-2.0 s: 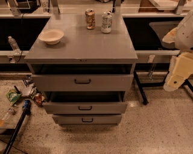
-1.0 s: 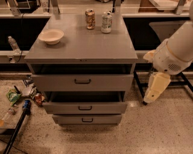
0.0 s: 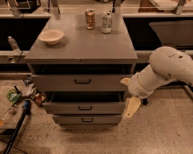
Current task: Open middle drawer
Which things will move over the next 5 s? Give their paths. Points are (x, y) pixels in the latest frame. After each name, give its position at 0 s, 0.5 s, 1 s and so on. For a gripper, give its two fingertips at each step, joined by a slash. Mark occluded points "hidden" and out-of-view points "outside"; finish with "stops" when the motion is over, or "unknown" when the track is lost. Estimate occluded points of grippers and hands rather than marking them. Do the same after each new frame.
robot gripper: (121, 82)/(125, 118) (111, 87)/(114, 119) (104, 92)/(106, 121) (101, 97)/(102, 123) (101, 99)/(102, 125) (102, 99)/(103, 125) (103, 98)/(105, 125) (103, 98)/(105, 122) (103, 100)/(104, 119) (103, 103)/(103, 113) (103, 107)/(103, 113)

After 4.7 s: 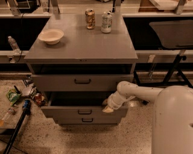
gray drawer with black handle: (84, 105) (84, 107) (84, 109) (84, 111) stops
robot gripper: (103, 104)/(103, 111) (103, 108)/(103, 115) (103, 112)/(103, 119) (103, 112)/(104, 125) (104, 108)/(104, 125) (105, 104)/(105, 120) (106, 108)/(106, 112) (108, 110)/(108, 112) (107, 111)/(107, 113) (106, 113)/(106, 115) (103, 115)/(104, 117)

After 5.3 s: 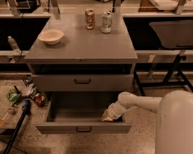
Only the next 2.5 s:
robot gripper: (102, 119)/(102, 121) (100, 123)/(100, 125) (100, 122)/(100, 124) (100, 119)/(101, 121) (104, 115)/(104, 117) (106, 111)/(107, 113)

